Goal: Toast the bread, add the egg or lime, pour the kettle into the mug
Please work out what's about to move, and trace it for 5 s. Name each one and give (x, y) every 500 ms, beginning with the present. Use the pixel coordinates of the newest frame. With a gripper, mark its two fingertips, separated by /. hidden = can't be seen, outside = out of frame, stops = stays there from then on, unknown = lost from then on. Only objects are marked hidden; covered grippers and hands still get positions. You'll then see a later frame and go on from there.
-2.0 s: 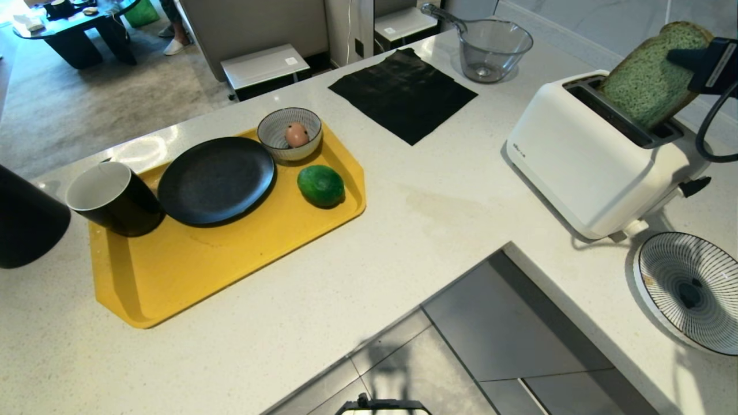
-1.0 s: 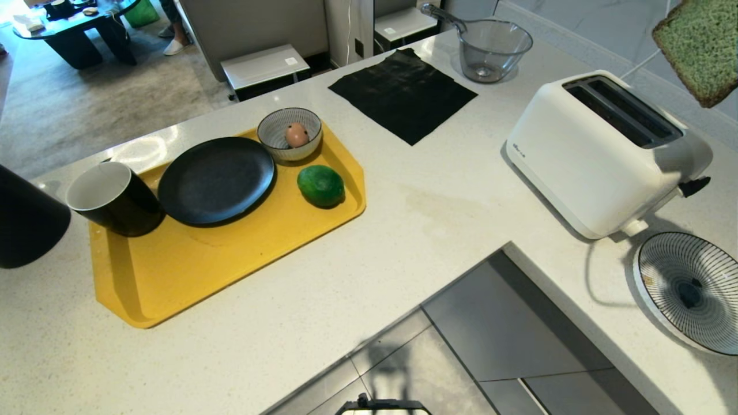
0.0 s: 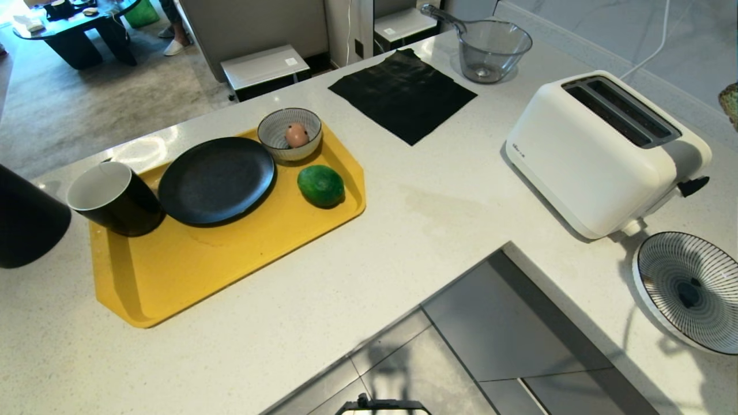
green bread slice: (733, 105) (732, 103) (731, 113) (730, 121) (731, 116) (731, 109) (726, 123) (694, 137) (614, 134) (548, 146) (499, 162)
black electric kettle: (9, 210) (9, 210) (9, 210) (9, 210) (35, 183) (130, 131) (247, 98) (306, 88) stops
robot's right gripper: outside outside outside outside outside outside outside outside (631, 105)/(635, 103) (531, 117)/(535, 118) (498, 135)/(501, 136)

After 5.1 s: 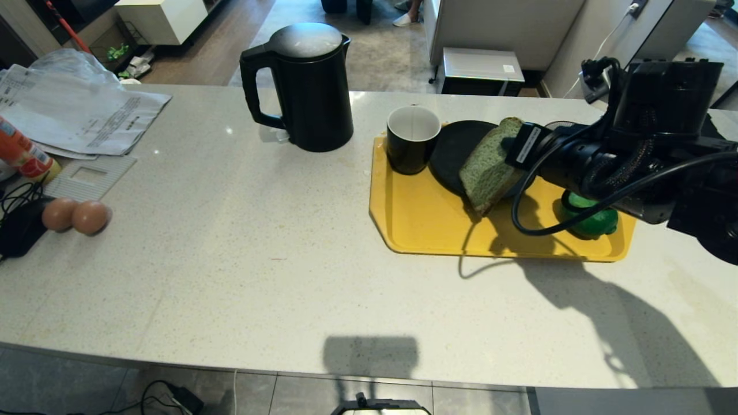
green bread slice: (497, 164) (500, 170) (502, 175) (498, 177) (492, 175) (493, 173) (497, 172) (502, 171) (499, 175) (487, 173) (487, 174)
robot's right gripper: (496, 137)/(499, 138) (498, 142)/(502, 143) (511, 159)/(515, 160) (505, 160)/(509, 161) (500, 158)/(504, 159) (494, 152)/(498, 152) (499, 148)/(502, 149) (510, 155)/(514, 156) (504, 161)/(518, 163) (486, 147)/(523, 152) (487, 135)/(535, 141)

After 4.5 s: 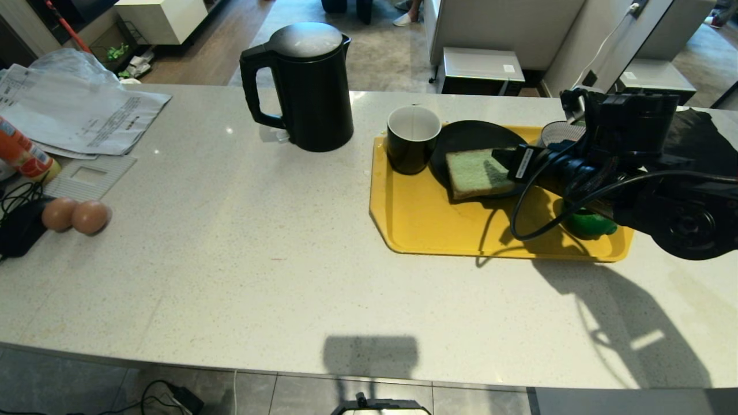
robot's right gripper: (486, 147)/(522, 153) (487, 135)/(534, 141) (505, 111)/(557, 118) (592, 58)/(604, 59) outside outside outside outside outside outside outside

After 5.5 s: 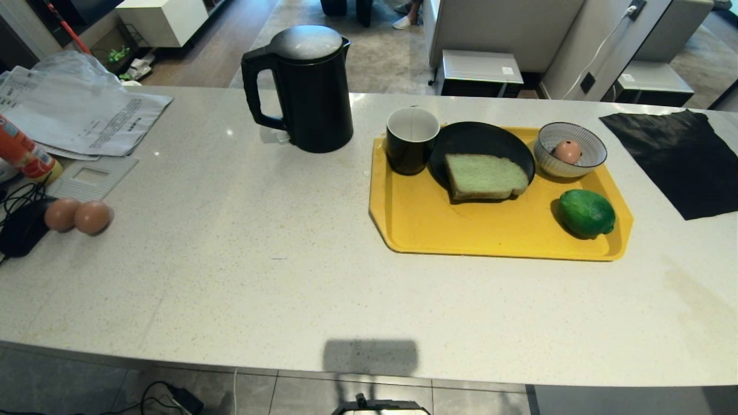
green bread slice: (485, 176) (488, 186) (491, 196) (494, 203) stops
black electric kettle: (306, 89) (304, 95) (302, 102) stops
robot's left gripper: outside outside outside outside outside outside (19, 120)/(21, 120) (83, 82)/(85, 82) (153, 112)/(174, 111) (182, 105)/(231, 106) (207, 109)/(264, 111)

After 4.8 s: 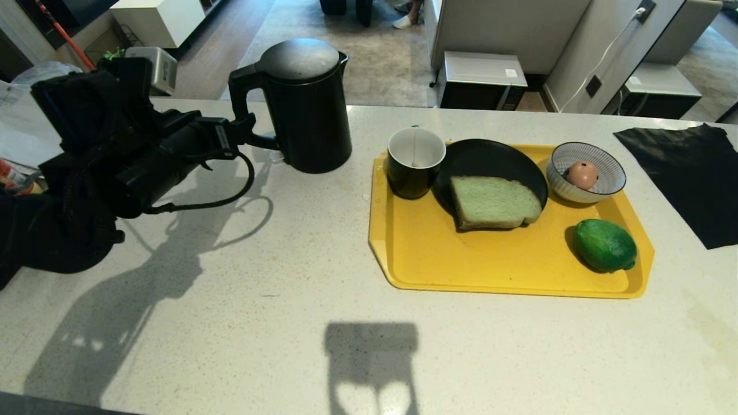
black electric kettle: (301, 106) (301, 106) (301, 106) (301, 106) (303, 105) (301, 105) (295, 109) (290, 70) (271, 39) (248, 11) (236, 2)
robot's left gripper: (203, 106)/(257, 108) (206, 106)/(265, 108) (201, 95)/(261, 95) (209, 95)/(268, 96) (223, 98)/(278, 101) (249, 95)/(266, 96) (241, 76)/(258, 76) (228, 20)/(247, 21) outside outside outside

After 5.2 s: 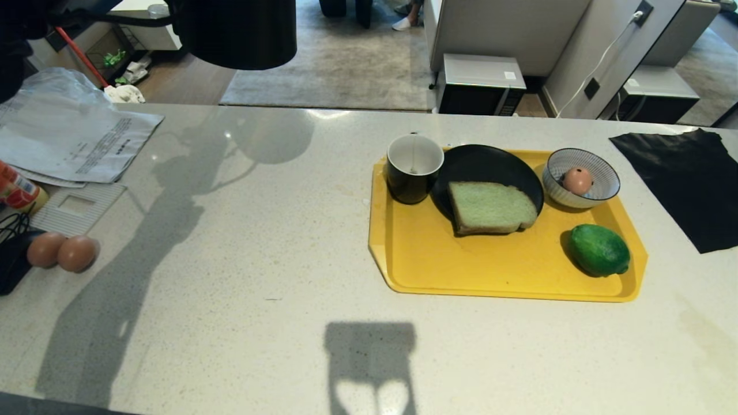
green bread slice: (490, 207) (484, 217) (481, 222) (481, 222) (481, 222) (489, 215) (505, 205) (510, 202) stops
black electric kettle: (233, 1) (234, 2) (234, 4) (229, 8) (212, 13) (210, 12) (210, 10) (233, 29) (260, 52) (283, 64) (304, 74)

